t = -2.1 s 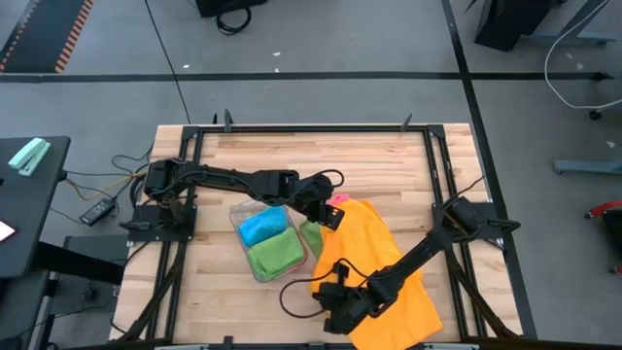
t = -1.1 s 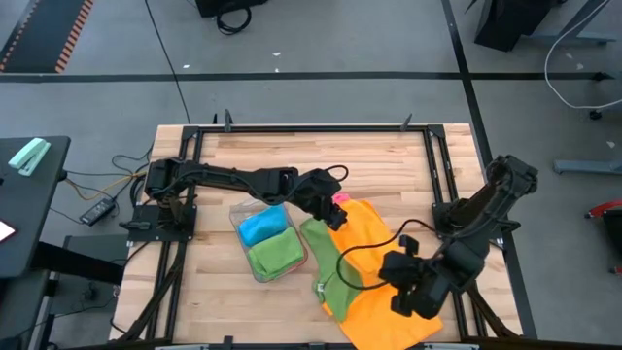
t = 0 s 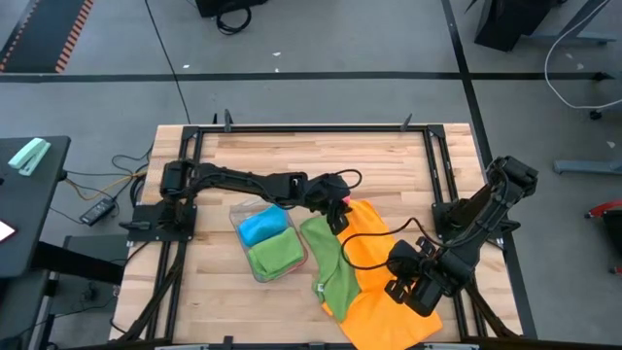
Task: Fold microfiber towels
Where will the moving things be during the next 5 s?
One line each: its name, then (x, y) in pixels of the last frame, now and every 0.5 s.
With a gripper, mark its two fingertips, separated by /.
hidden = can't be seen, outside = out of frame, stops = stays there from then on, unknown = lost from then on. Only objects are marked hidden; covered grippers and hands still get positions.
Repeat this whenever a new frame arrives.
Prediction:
robot's left gripper: (351, 208)/(351, 210) (353, 205)/(354, 207) (359, 204)/(359, 205) (359, 201)/(362, 207) (357, 203)/(359, 214) (354, 214)/(355, 222) (345, 214)/(346, 223) (325, 206)/(328, 212) (331, 214)/(325, 224) (337, 209)/(331, 219) (338, 209)/(333, 216)
robot's right gripper: (392, 267)/(393, 267) (396, 263)/(396, 263) (400, 264)/(400, 264) (400, 264)/(400, 264) (405, 263)/(405, 263) (406, 264)/(408, 262) (398, 270)/(407, 262) (383, 254)/(391, 247) (366, 252)/(371, 245) (374, 233)/(377, 228) (376, 232)/(379, 227)

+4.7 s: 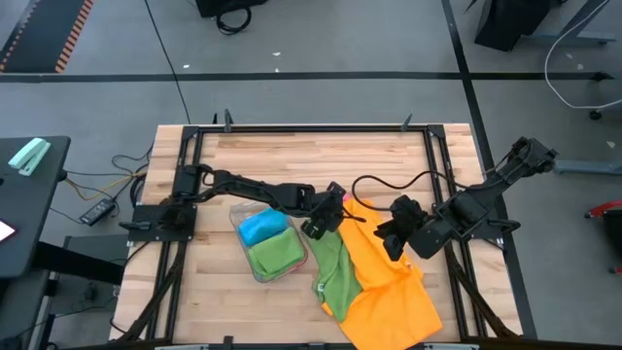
orange microfiber towel: (368, 243) (368, 243) (361, 240) (353, 234) (347, 225) (344, 214) (346, 198) (353, 186) (349, 188) (346, 190) (351, 186)
robot's left gripper: (340, 208)/(333, 217) (334, 213)/(332, 216) (327, 211)/(327, 212) (327, 205)/(327, 205) (332, 200)/(332, 200) (346, 177)/(347, 178) (349, 166)/(349, 167) (355, 160)/(356, 161) (354, 162)/(355, 163) (354, 156)/(354, 156) (355, 157)/(355, 157)
robot's right gripper: (374, 233)/(378, 228) (376, 232)/(379, 227) (371, 233)/(374, 227) (347, 233)/(353, 223) (338, 215)/(346, 205) (341, 191)/(351, 179) (344, 179)/(355, 169) (369, 172)/(380, 162) (379, 166)/(388, 155) (356, 178)/(367, 163) (350, 166)/(363, 148)

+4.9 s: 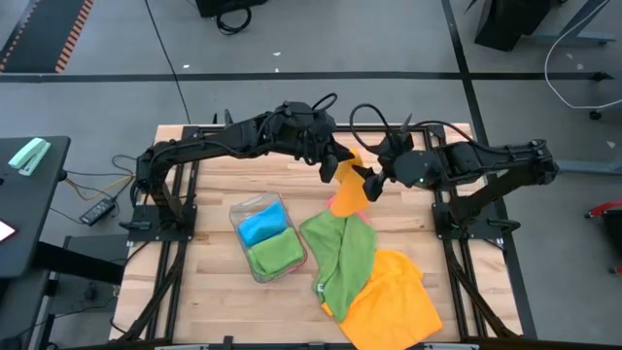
orange microfiber towel: (350, 188) (357, 179) (364, 169) (358, 174) (352, 179) (343, 183) (345, 183) (351, 186) (365, 194) (370, 203) (369, 194)
robot's left gripper: (355, 156)/(355, 157) (354, 159)/(354, 160) (353, 160)/(354, 160) (354, 159)/(355, 160) (355, 161)/(355, 162) (354, 164)/(355, 164) (355, 165)/(355, 165) (351, 168)/(351, 169) (340, 182)/(340, 184) (333, 191)/(333, 193) (331, 186)/(331, 188)
robot's right gripper: (353, 166)/(367, 149) (354, 162)/(368, 145) (366, 146)/(384, 133) (352, 168)/(367, 151) (350, 177)/(363, 161) (353, 192)/(361, 180) (352, 201)/(357, 191) (364, 200)/(364, 199) (391, 200)/(391, 200) (409, 210)/(409, 210) (408, 199)/(407, 198)

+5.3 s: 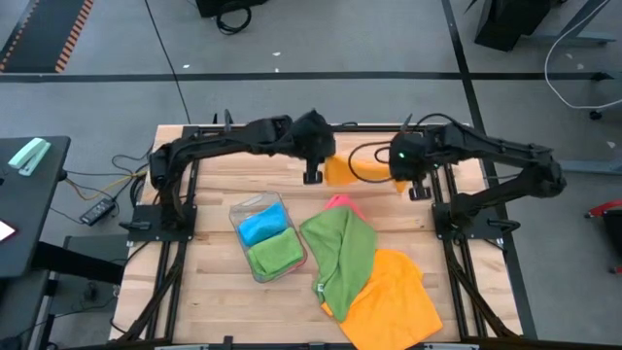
orange microfiber towel: (365, 171) (363, 150) (360, 146) (357, 169) (355, 187) (356, 197) stops
robot's left gripper: (332, 159)/(332, 159) (329, 135)/(329, 136) (326, 136)/(326, 137) (326, 172)/(325, 172) (321, 180)/(321, 182) (323, 187)/(323, 191) (326, 188)/(326, 191) (324, 188)/(324, 189) (314, 205)/(314, 206) (315, 211)/(315, 213) (314, 210)/(314, 211)
robot's right gripper: (403, 175)/(403, 174) (398, 146)/(398, 145) (389, 147)/(389, 146) (387, 177)/(387, 177) (383, 193)/(382, 191) (395, 219)/(391, 207) (398, 219)/(398, 209) (393, 199)/(402, 194) (395, 188)/(405, 186) stops

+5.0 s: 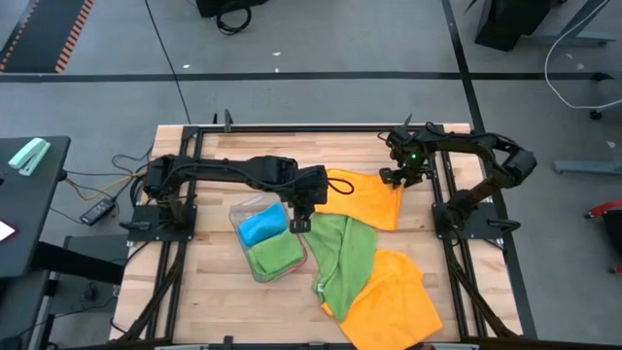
orange microfiber towel: (360, 199) (360, 197) (360, 193) (369, 183) (376, 177) (369, 177) (364, 178) (360, 179) stops
robot's left gripper: (314, 210)/(314, 211) (314, 210)/(314, 211) (314, 210)/(314, 211) (317, 208)/(317, 209) (331, 203)/(331, 206) (335, 194)/(336, 198) (326, 195)/(327, 197) stops
robot's right gripper: (394, 189)/(404, 188) (398, 188)/(402, 187) (399, 179)/(399, 179) (416, 157)/(416, 157) (395, 160)/(395, 160) (373, 159)/(373, 159) (352, 164)/(352, 164) (347, 163)/(347, 163) (344, 161)/(346, 160) (345, 158)/(353, 156) (355, 196)/(358, 186)

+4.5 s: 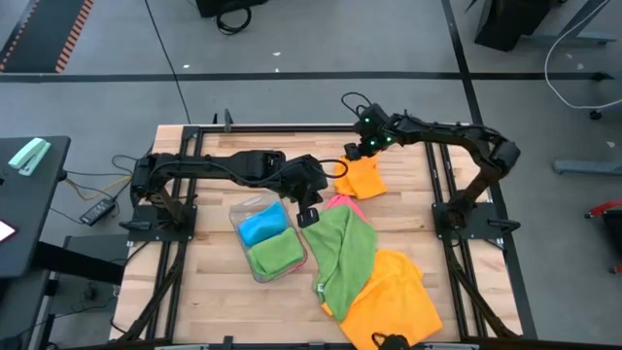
robot's left gripper: (322, 201)/(322, 202) (323, 198)/(323, 199) (323, 198)/(323, 199) (323, 198)/(323, 199) (322, 198)/(323, 200) (323, 202)/(324, 203) (322, 204)/(323, 205) (335, 205)/(335, 206) (354, 189)/(355, 190) (348, 189)/(350, 191) (347, 193)/(348, 195)
robot's right gripper: (345, 158)/(353, 156) (355, 196)/(358, 186) (361, 202)/(361, 191) (360, 198)/(360, 195) (351, 189)/(351, 189) (337, 186)/(337, 186) (338, 193)/(340, 190) (353, 172)/(358, 165) (368, 161)/(372, 158) (367, 166)/(370, 162) (368, 160)/(371, 156)

